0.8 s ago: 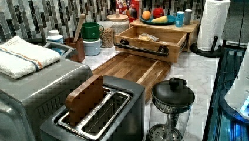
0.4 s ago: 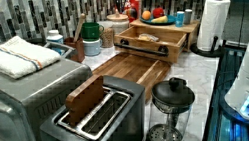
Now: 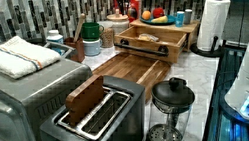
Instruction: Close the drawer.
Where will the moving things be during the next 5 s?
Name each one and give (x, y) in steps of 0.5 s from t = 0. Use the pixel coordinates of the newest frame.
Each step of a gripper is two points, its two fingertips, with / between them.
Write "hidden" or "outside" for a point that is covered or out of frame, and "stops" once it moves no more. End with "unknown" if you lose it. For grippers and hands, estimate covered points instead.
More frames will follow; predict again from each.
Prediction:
wooden drawer with black handle: (151, 43) (151, 43) (151, 43) (151, 43) (151, 43) (151, 43) (151, 42) (153, 41) (155, 39) (157, 37) (161, 34)
black robot gripper: (122, 15)/(127, 14) (120, 22)/(130, 18) (121, 31)/(131, 26) (127, 42)/(130, 40) (129, 52)/(131, 50) (131, 59)/(132, 57) (134, 58)/(136, 56) (142, 57)/(144, 56) (146, 56)/(148, 54) (148, 53)/(149, 51) (151, 47)/(153, 46)

